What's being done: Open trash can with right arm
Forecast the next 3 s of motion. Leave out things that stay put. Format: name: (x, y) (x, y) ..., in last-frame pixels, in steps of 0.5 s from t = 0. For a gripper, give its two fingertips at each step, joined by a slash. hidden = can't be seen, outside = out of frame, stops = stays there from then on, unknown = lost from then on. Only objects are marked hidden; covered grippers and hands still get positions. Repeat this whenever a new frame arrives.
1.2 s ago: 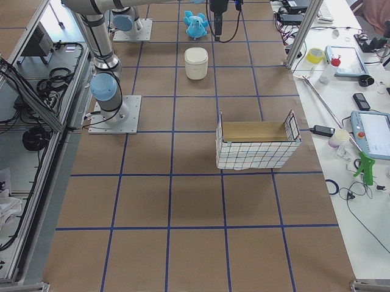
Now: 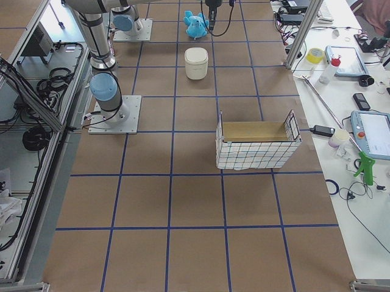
cream trash can lid: (196, 54) (196, 54) (196, 54) (196, 54) (196, 52) (196, 47) (196, 44)
black robot gripper: (211, 31)/(211, 30) (204, 44)/(204, 43) (200, 52)/(200, 51) (199, 52)/(199, 52) (202, 50)/(202, 49) (211, 44)/(211, 44) (215, 41)/(215, 41)

